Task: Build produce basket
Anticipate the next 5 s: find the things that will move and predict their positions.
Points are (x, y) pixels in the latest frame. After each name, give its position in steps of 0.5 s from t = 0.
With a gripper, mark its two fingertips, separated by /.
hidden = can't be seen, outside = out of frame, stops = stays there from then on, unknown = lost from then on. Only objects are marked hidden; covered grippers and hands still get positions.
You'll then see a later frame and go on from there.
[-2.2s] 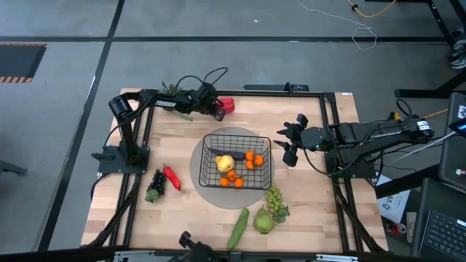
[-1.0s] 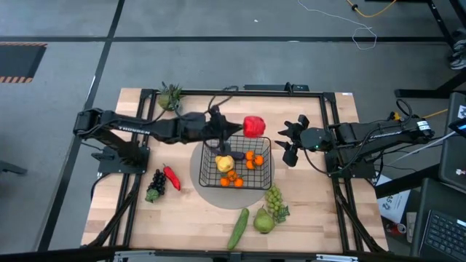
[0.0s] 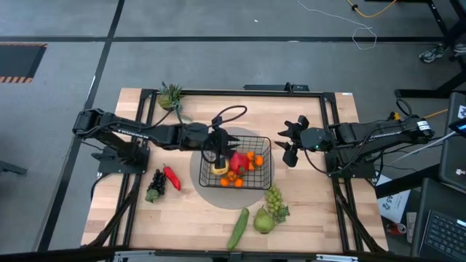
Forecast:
dark grape bunch: (157, 185) (157, 185) (157, 185) (157, 185) (157, 185) (156, 186) (158, 184) (170, 171) (183, 158) (205, 153) (229, 152)
robot's left gripper: (240, 140)/(240, 144) (219, 146)/(219, 149) (166, 161)/(168, 163) (156, 170)/(161, 175) (155, 180)/(160, 186) (151, 185)/(157, 189) (153, 186)/(159, 190) (161, 183)/(161, 184) (187, 164)/(187, 165) (211, 151)/(211, 152) (236, 153)/(236, 154)

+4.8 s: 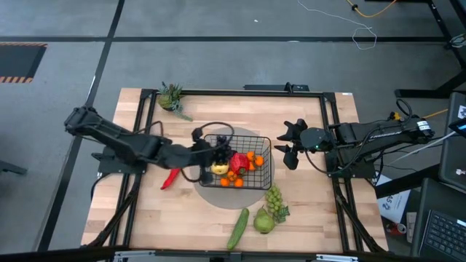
dark grape bunch: (221, 151) (242, 155) (249, 155) (249, 165) (249, 176) stops
green grape bunch: (276, 202) (276, 202) (276, 202) (276, 202) (276, 202) (276, 202) (276, 202) (276, 202) (276, 202) (277, 202) (274, 178)
robot's left gripper: (225, 151)/(225, 152) (246, 157)/(247, 159) (248, 152)/(250, 161) (248, 154)/(250, 163) (215, 152)/(218, 160) (181, 143)/(187, 149) (181, 143)/(187, 149) (178, 142)/(184, 148) (176, 141)/(182, 147) (173, 138)/(179, 145) (173, 138)/(179, 145)
robot's right gripper: (274, 147)/(277, 139) (274, 147)/(277, 139) (274, 147)/(277, 139) (274, 147)/(277, 139) (275, 147)/(278, 140) (281, 160)/(285, 153) (284, 186)/(288, 180) (270, 206)/(275, 200) (270, 205)/(274, 201) (282, 201)/(283, 201) (289, 171)/(289, 171)

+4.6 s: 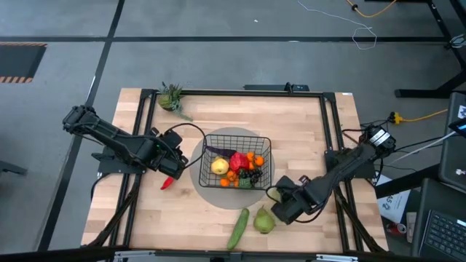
green grape bunch: (277, 202) (273, 173) (270, 143) (260, 134) (249, 130) (243, 131) (238, 135) (234, 157) (232, 172) stops
robot's left gripper: (173, 138)/(179, 145) (173, 138)/(179, 145) (173, 139)/(179, 145) (173, 138)/(180, 144) (175, 138)/(181, 144) (175, 138)/(181, 145) (176, 139)/(182, 145) (176, 139)/(182, 145) (176, 139)/(182, 145) (170, 163)/(175, 169) (167, 175)/(173, 181)
robot's right gripper: (285, 198)/(285, 198) (283, 165)/(283, 164) (273, 145)/(273, 145) (272, 132)/(272, 131) (253, 131)/(253, 129) (247, 131)/(246, 129) (242, 135)/(241, 133) (242, 139)/(240, 128) (251, 142)/(251, 131) (269, 157)/(269, 146) (279, 168)/(279, 159)

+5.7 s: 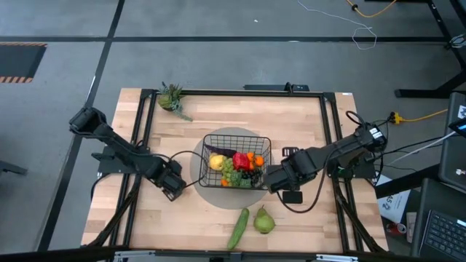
red chili pepper: hidden hidden hidden hidden (190, 137) (213, 138) (237, 146) (249, 156) stops
robot's left gripper: (164, 181)/(168, 187) (166, 177)/(171, 182) (167, 177)/(170, 180) (164, 172)/(164, 173) (187, 143)/(188, 144) (220, 153)/(221, 154) (223, 141)/(225, 148) (221, 141)/(222, 148) (214, 148)/(215, 155) (188, 147)/(189, 155) (182, 138)/(183, 146)
robot's right gripper: (287, 182)/(287, 173) (285, 185)/(285, 176) (282, 183)/(283, 174) (283, 184)/(283, 175) (283, 187)/(283, 178) (282, 187)/(282, 178) (279, 188)/(279, 179) (278, 189)/(278, 179) stops

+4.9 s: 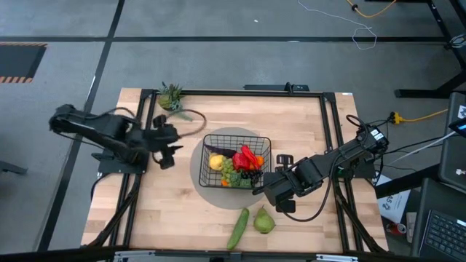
robot's left gripper: (182, 138)/(183, 146) (182, 140)/(183, 147) (183, 147)/(183, 154) (185, 145)/(184, 152) stops
robot's right gripper: (276, 190)/(276, 180) (275, 190)/(275, 181) (273, 188)/(273, 179) (271, 186)/(271, 176) (262, 189)/(263, 179) (255, 202)/(255, 192) (250, 235)/(246, 225) (245, 238)/(241, 229) (239, 238)/(235, 229) (234, 235)/(230, 226) (223, 247)/(219, 238)

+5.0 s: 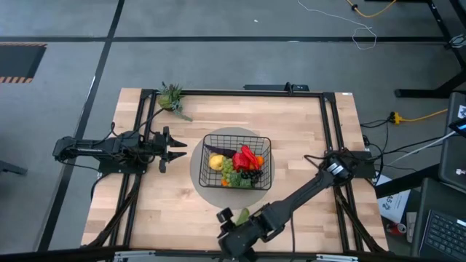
green cucumber: (238, 229) (238, 229) (238, 229) (238, 229) (238, 229) (238, 229) (238, 228) (239, 227) (239, 214) (244, 192) (251, 165)
robot's right gripper: (223, 247)/(219, 238) (231, 238)/(226, 229) (232, 237)/(226, 224) (235, 237)/(230, 225) (239, 239)/(233, 227) (242, 240)/(235, 230) (243, 240)/(237, 229) (240, 234)/(236, 229) (234, 227)/(231, 221) (242, 198)/(240, 192) (251, 167)/(252, 159)

